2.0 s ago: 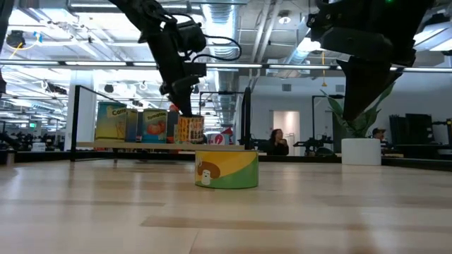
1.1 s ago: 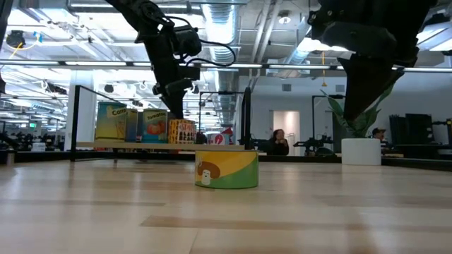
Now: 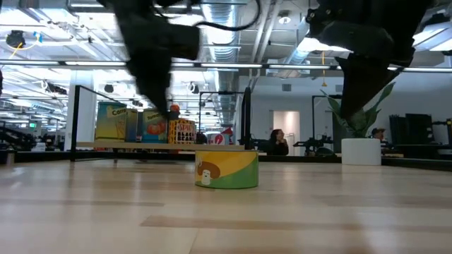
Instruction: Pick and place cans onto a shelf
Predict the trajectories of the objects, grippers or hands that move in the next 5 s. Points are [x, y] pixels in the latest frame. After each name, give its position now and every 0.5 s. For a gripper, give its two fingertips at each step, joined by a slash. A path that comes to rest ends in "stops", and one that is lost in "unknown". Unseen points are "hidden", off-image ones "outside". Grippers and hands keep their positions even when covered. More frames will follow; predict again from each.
yellow and green mushroom can: [227, 169] [227, 169] [227, 169] [221, 169] [215, 169] [209, 169] [205, 169] [206, 159] [215, 124] [211, 59] [205, 108]
robot's left gripper: [173, 119]/[173, 119] [61, 145]/[58, 146] [39, 152]/[35, 153] [43, 149]/[39, 151] stops
robot's right gripper: [344, 119]/[345, 118] [260, 100]/[262, 101] [233, 91]/[234, 93] [236, 145]/[237, 146] [221, 136]/[222, 139] [214, 139]/[216, 143] [210, 161]/[213, 164] [210, 160]/[210, 161] [210, 119]/[210, 119] [208, 59]/[208, 59] [201, 103]/[201, 103]

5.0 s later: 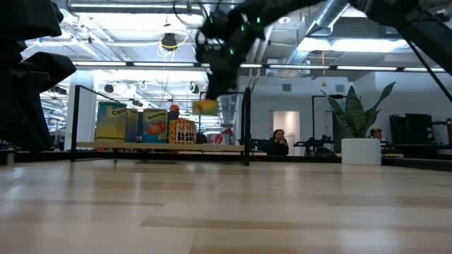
yellow and green mushroom can: [205, 108] [212, 124] [213, 125] [213, 128] [211, 131] [216, 135] [221, 138] stops
robot's left gripper: [46, 148]/[42, 150] [59, 146]/[56, 148] [63, 146]/[60, 148] [63, 146]/[60, 148] [63, 146]/[60, 148] [63, 147]/[60, 148] [64, 144]/[61, 145] [92, 77]/[89, 79] outside outside outside
robot's right gripper: [201, 103]/[201, 103] [209, 120]/[209, 120] [209, 121]/[210, 121] [209, 121]/[210, 121] [208, 121]/[210, 121] [212, 122]/[214, 123] [211, 121]/[212, 121] [225, 95]/[224, 95] [238, 95]/[237, 95] [211, 99]/[211, 99] [217, 124]/[216, 122]

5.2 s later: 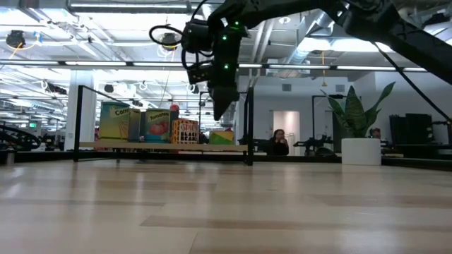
robot's right gripper: [214, 121]/[214, 119] [211, 130]/[211, 127] [215, 129]/[215, 126] [219, 132]/[219, 130] [220, 134]/[221, 132] [219, 134]/[219, 132] [219, 125]/[219, 122] [207, 104]/[207, 102] [201, 113]/[202, 112] [199, 117]/[201, 116] [197, 117]/[198, 116]

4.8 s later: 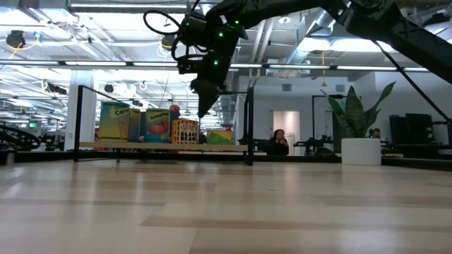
robot's left gripper: outside outside outside outside outside outside outside [193, 26]/[193, 26] [182, 92]/[182, 92] [181, 115]/[181, 115] [178, 125]/[178, 125]
robot's right gripper: [198, 118]/[199, 116] [197, 117]/[199, 116] [197, 130]/[199, 129] [185, 116]/[187, 115] [171, 107]/[173, 106] [162, 90]/[165, 90] [205, 37]/[208, 37] outside outside [348, 36]/[349, 38] [351, 33]/[352, 35]

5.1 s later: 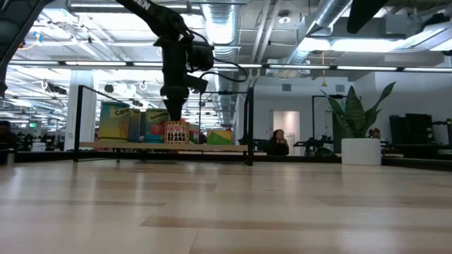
robot's left gripper: [178, 126]/[178, 126] [182, 126]/[182, 127] [183, 122]/[183, 123] [174, 78]/[174, 78] [184, 57]/[184, 57] [173, 56]/[171, 56] [172, 55]/[171, 54] [177, 52]/[176, 51] outside outside outside
robot's right gripper: [351, 33]/[352, 35] [350, 33]/[351, 35] [350, 32]/[351, 35] [349, 32]/[350, 34] [353, 29]/[353, 33] [342, 13]/[343, 20] [331, 23]/[333, 29] [314, 29]/[316, 34] outside outside [359, 11]/[351, 20]

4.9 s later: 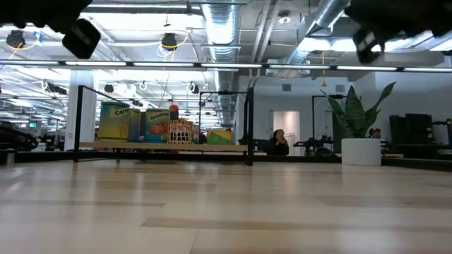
robot's left gripper: outside outside outside outside outside outside [59, 13]/[54, 10] [76, 34]/[73, 32] [114, 54]/[112, 53] stops
robot's right gripper: outside/[344, 7] [376, 21]/[367, 28] [389, 17]/[380, 24] [402, 19]/[392, 26] [402, 22]/[393, 30] [402, 27]/[392, 34] [402, 32]/[393, 40] stops

